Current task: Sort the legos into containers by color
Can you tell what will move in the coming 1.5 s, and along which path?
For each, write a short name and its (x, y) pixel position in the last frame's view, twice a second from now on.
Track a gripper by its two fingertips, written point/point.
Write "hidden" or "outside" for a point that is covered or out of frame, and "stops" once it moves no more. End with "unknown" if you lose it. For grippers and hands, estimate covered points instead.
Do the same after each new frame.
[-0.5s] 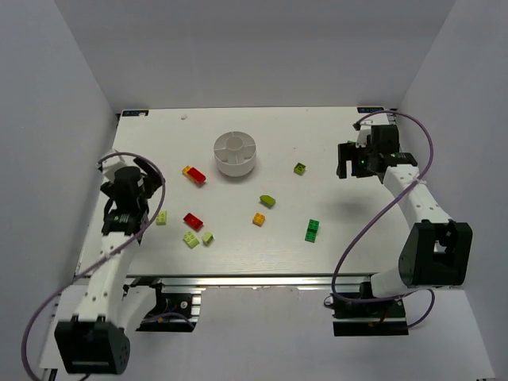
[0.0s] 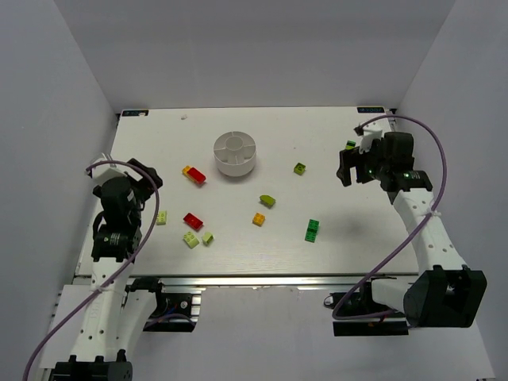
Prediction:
robot's left gripper: (129, 185)/(151, 169) (149, 185)/(149, 185) (155, 198)/(174, 184) (159, 201)/(178, 187)
robot's right gripper: (337, 173)/(361, 165) (324, 205)/(326, 201) (294, 215)/(303, 196) (274, 194)/(285, 180)

